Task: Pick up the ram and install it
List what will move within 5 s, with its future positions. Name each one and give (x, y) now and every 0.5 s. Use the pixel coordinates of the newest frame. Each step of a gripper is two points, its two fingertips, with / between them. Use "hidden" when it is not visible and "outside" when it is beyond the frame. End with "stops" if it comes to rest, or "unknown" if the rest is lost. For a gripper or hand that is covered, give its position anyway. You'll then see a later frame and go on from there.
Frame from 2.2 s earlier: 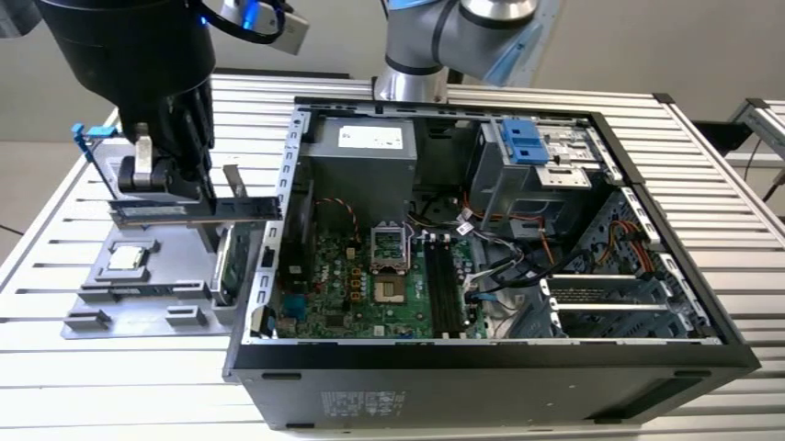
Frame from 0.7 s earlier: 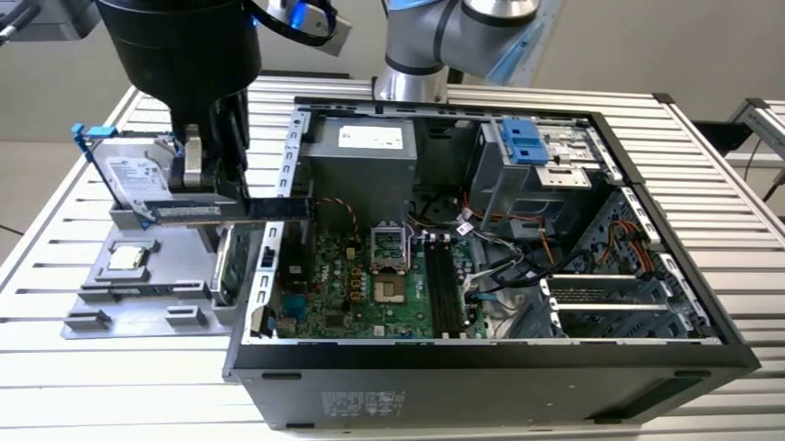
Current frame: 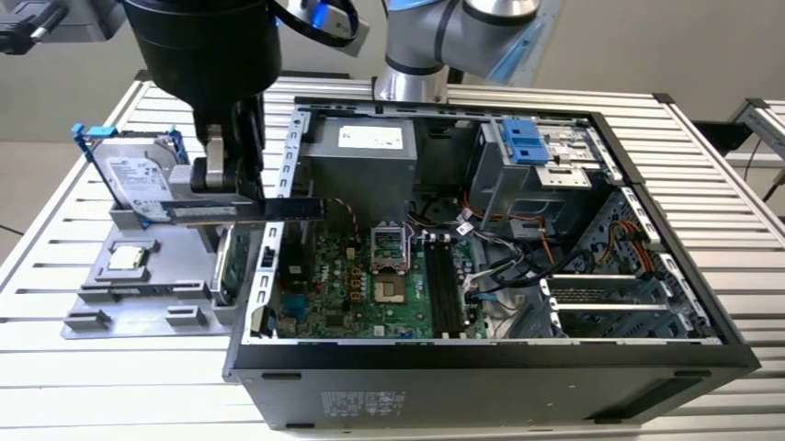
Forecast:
RAM stick: (243, 211) (254, 211) (264, 212) (275, 211) (284, 212) (294, 212) (304, 212) (312, 212) (318, 212) (323, 211) (330, 211)
gripper: (251, 208)/(251, 208) (262, 208)/(262, 208) (273, 208)/(273, 208) (283, 208)/(283, 208) (290, 208)/(290, 208) (301, 208)/(301, 208) (310, 208)/(310, 208) (319, 208)/(319, 208) (324, 208)/(324, 208) (328, 208)/(328, 208) (336, 208)/(336, 208)

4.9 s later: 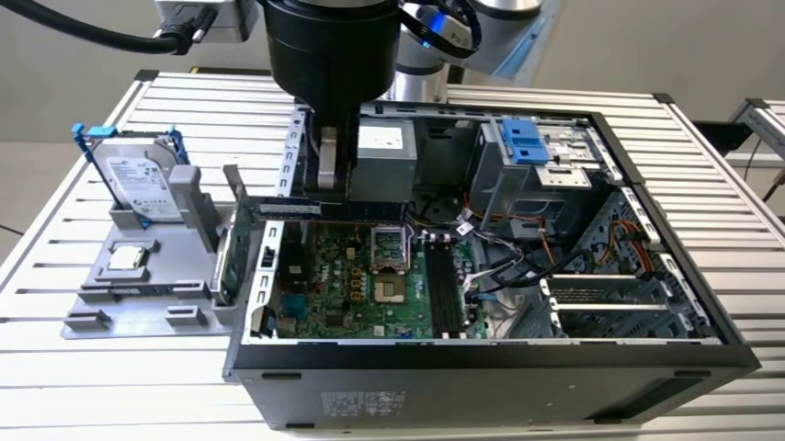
RAM stick: (328, 211) (338, 210) (346, 209) (353, 209) (364, 209) (375, 209) (387, 209) (399, 209) (412, 210) (426, 211) (441, 211)
gripper: (334, 208)/(334, 208) (344, 208)/(344, 208) (352, 208)/(352, 208) (359, 208)/(359, 208) (369, 209)/(369, 209) (380, 209)/(380, 209) (391, 209)/(391, 209) (403, 209)/(403, 209) (416, 209)/(416, 209) (429, 209)/(429, 209) (443, 209)/(443, 209)

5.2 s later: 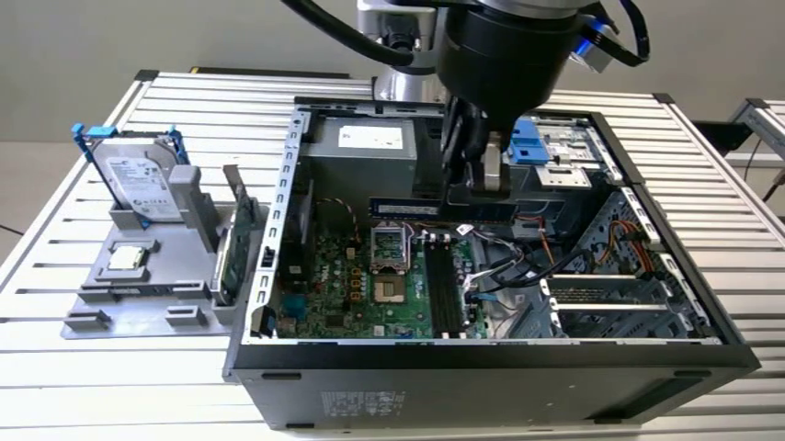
RAM stick: (446, 211) (458, 211) (469, 211) (479, 211) (487, 211) (495, 211) (503, 211) (510, 211) (515, 211) stops
gripper: (448, 209)/(448, 209) (461, 210)/(461, 210) (472, 210)/(472, 210) (481, 210)/(481, 210) (489, 210)/(489, 210) (497, 210)/(497, 210) (505, 210)/(505, 210) (512, 210)/(512, 210) (518, 210)/(518, 210) stops

